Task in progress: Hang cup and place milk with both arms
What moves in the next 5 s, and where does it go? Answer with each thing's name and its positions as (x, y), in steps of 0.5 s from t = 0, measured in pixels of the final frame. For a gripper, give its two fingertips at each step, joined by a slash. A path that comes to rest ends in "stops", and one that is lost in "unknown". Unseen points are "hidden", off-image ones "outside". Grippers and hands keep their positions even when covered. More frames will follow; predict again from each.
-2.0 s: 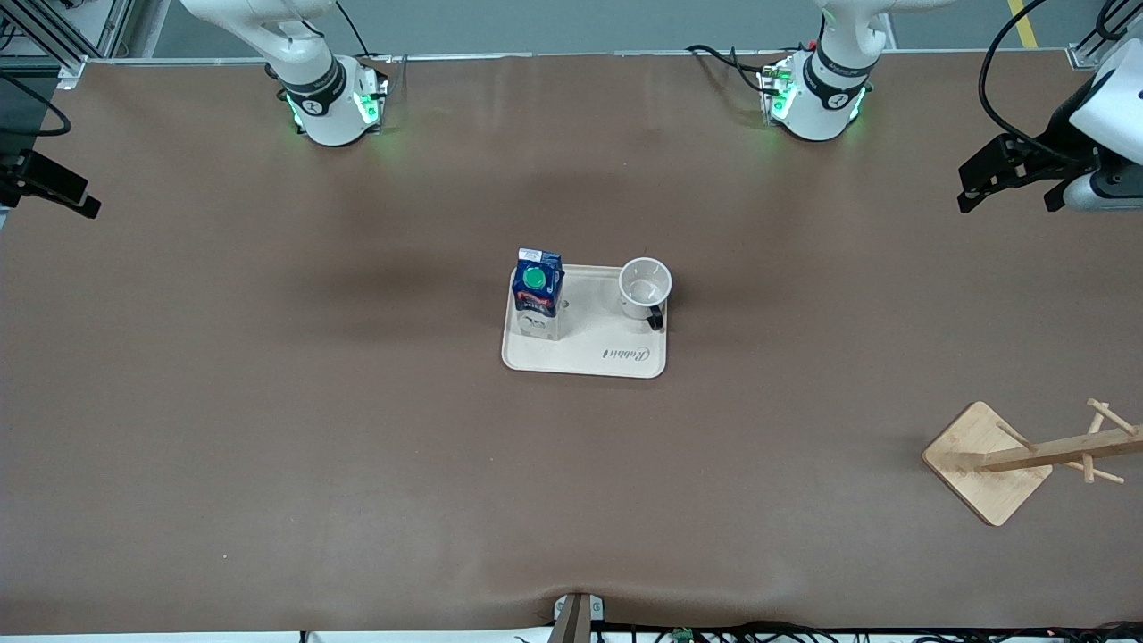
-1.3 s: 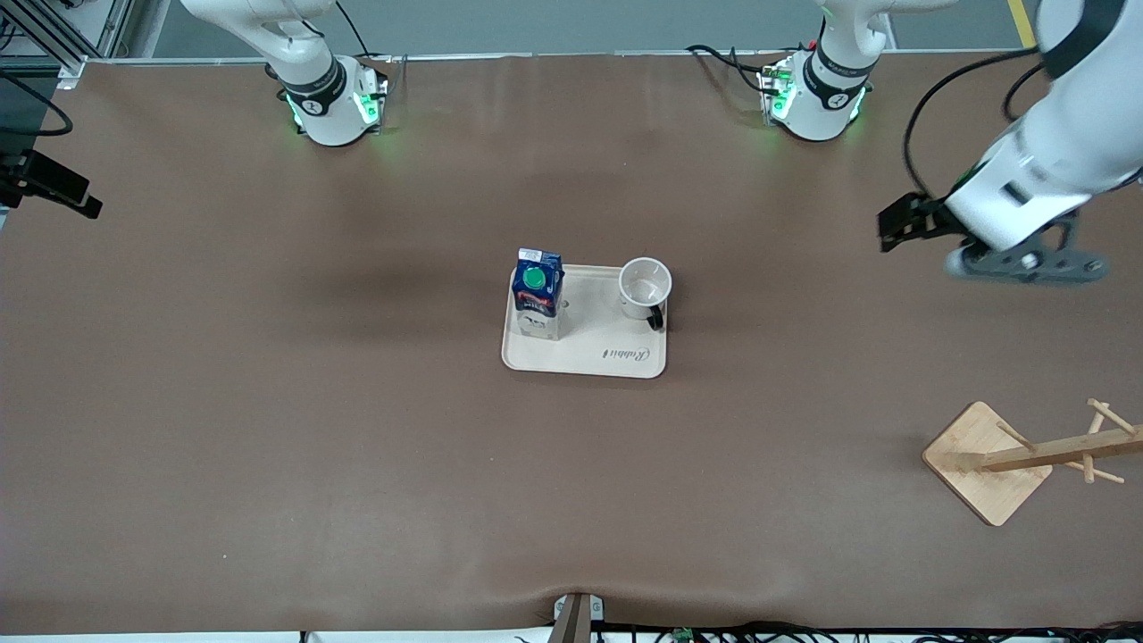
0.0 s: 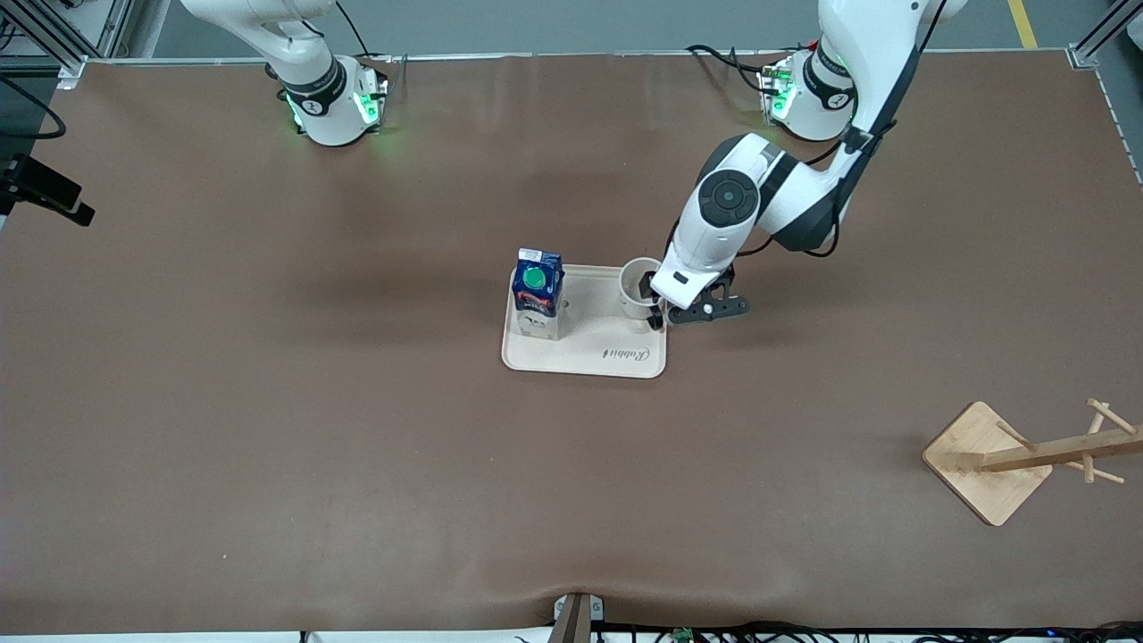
white smiley mug: (645, 289) (645, 289) (643, 301) (642, 313) (701, 341) (810, 355) (908, 340) (985, 329) (1021, 336) (1042, 349) (1062, 361)
blue and white milk carton: (538, 293) (538, 293) (538, 293) (538, 293) (538, 293) (538, 293) (538, 293) (538, 293) (513, 294) (476, 295) (428, 296)
robot's left gripper: (656, 296)/(703, 289) (648, 281)/(688, 273) (664, 280)/(670, 278) (656, 293)/(659, 293) (724, 327)/(727, 326) (860, 362)/(863, 360) (957, 337)/(962, 336) (1028, 323)/(1033, 323) (1061, 338)/(1066, 339) (1088, 352)/(1093, 353) (1101, 361)/(1107, 362)
robot's right gripper: (15, 208)/(89, 218) (30, 216)/(102, 224) (77, 239)/(148, 244) (134, 271)/(197, 274) (291, 269)/(351, 276) (455, 281)/(510, 293) (494, 277)/(546, 288) (505, 275)/(556, 285) (515, 278)/(562, 288) (510, 270)/(546, 282) (404, 282)/(441, 297)

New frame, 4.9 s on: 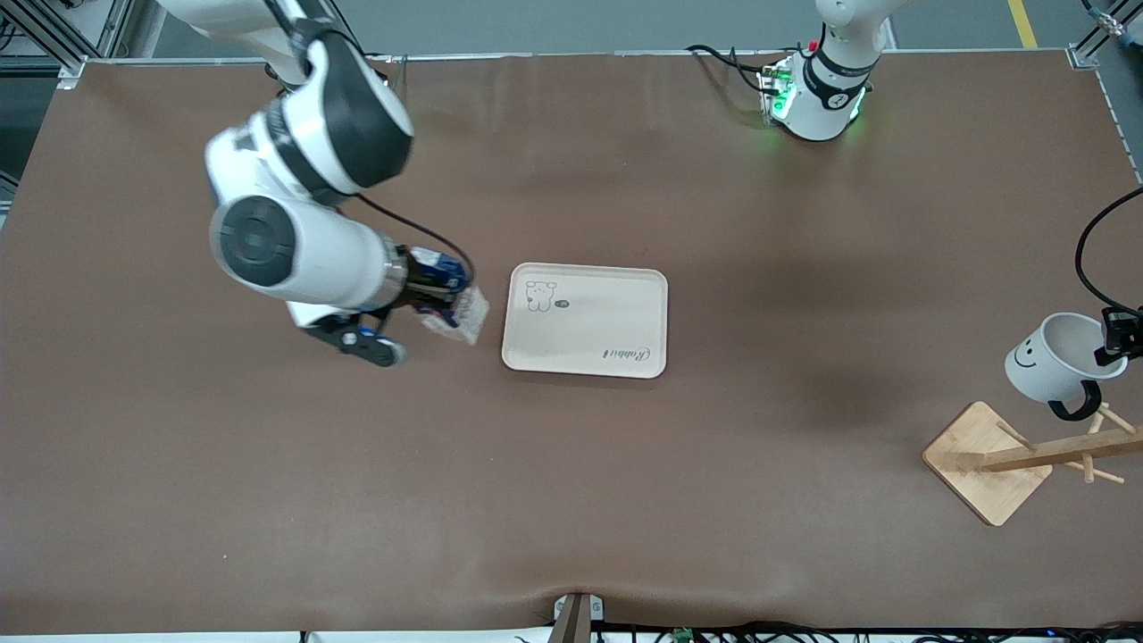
white smiley mug: (1061, 361) (1068, 361) (1070, 384) (1067, 423) (1068, 426) (1073, 410) (1070, 419) (1065, 428) (1069, 420) stops
blue and white milk carton: (443, 296) (303, 295) (244, 292) (243, 289) (249, 284) (248, 284) stops
robot's left gripper: (1101, 361)/(1106, 361) (1110, 360)/(1115, 361) (1125, 363)/(1130, 364) (1102, 373)/(1132, 378) (1056, 343)/(1119, 343) (1008, 314)/(1072, 304) (981, 308)/(1046, 297) (976, 307)/(1044, 297) (970, 306)/(1039, 297) (979, 305)/(1051, 297) (951, 269)/(1027, 263)
robot's right gripper: (419, 281)/(455, 295) (262, 283)/(298, 298) (178, 272)/(210, 284) (196, 274)/(227, 284) (208, 271)/(236, 280) (206, 271)/(236, 278) (191, 266)/(236, 276) (128, 260)/(180, 270) (88, 267)/(149, 275) outside/(65, 217) outside/(51, 166)

